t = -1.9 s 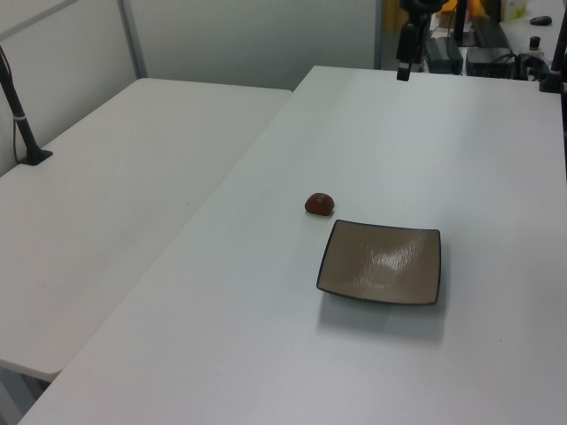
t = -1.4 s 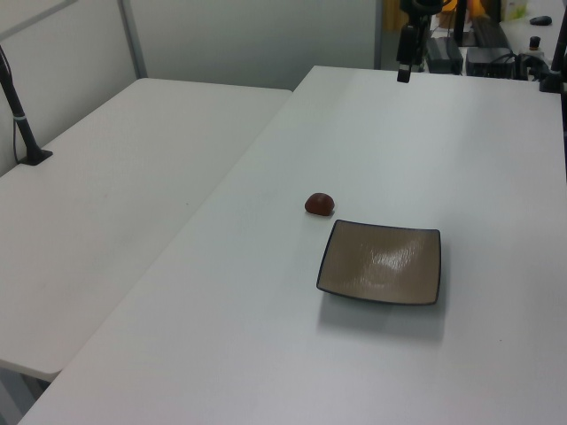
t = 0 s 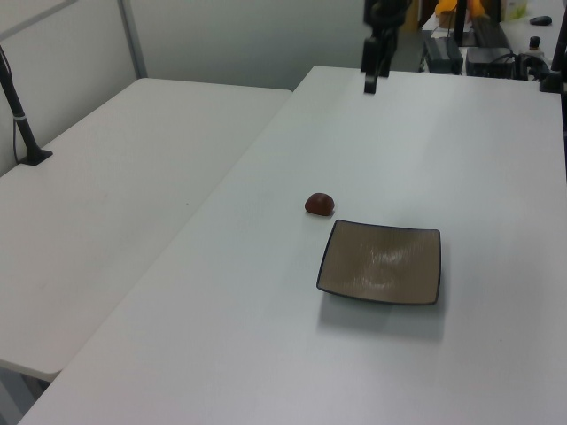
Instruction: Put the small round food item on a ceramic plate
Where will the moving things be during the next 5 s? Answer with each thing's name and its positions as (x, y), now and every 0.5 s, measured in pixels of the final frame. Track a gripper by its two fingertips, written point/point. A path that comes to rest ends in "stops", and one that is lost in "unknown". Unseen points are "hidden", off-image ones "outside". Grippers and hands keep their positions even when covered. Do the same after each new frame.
small round brown food item: (320, 205) (320, 205) (320, 205) (320, 205) (320, 205) (320, 205) (320, 205) (319, 204) (318, 192) (327, 156) (368, 102)
gripper: (382, 80)/(370, 95) (353, 116)/(340, 131) (326, 143)/(311, 158) (323, 156)/(308, 174) (323, 173)/(309, 192) (325, 190)/(312, 211) (327, 197)/(316, 215) (323, 207)/(320, 212) (319, 197)/(316, 201) (328, 163)/(326, 165) (371, 101)/(369, 103)

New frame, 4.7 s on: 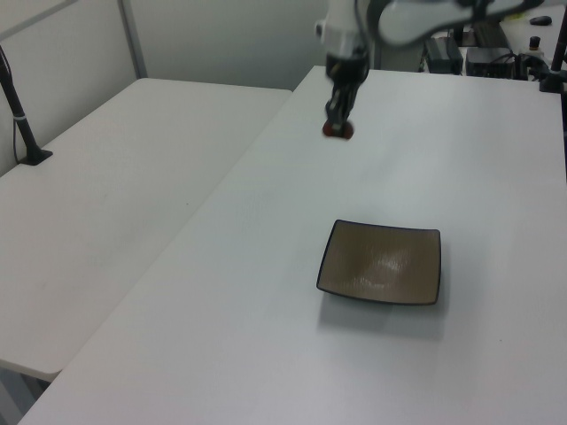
small round brown food item: (338, 129) (394, 83) (434, 111) (427, 174) (398, 221) (382, 254) (381, 265) stops
gripper: (341, 133)/(340, 136) (397, 86)/(397, 89) (437, 118)/(438, 121) (431, 178)/(432, 180) (403, 231)/(402, 234) (384, 261)/(384, 263) (385, 265)/(384, 272) (385, 250)/(382, 274) (378, 200)/(372, 221) (425, 103)/(415, 118) (424, 83)/(416, 97)

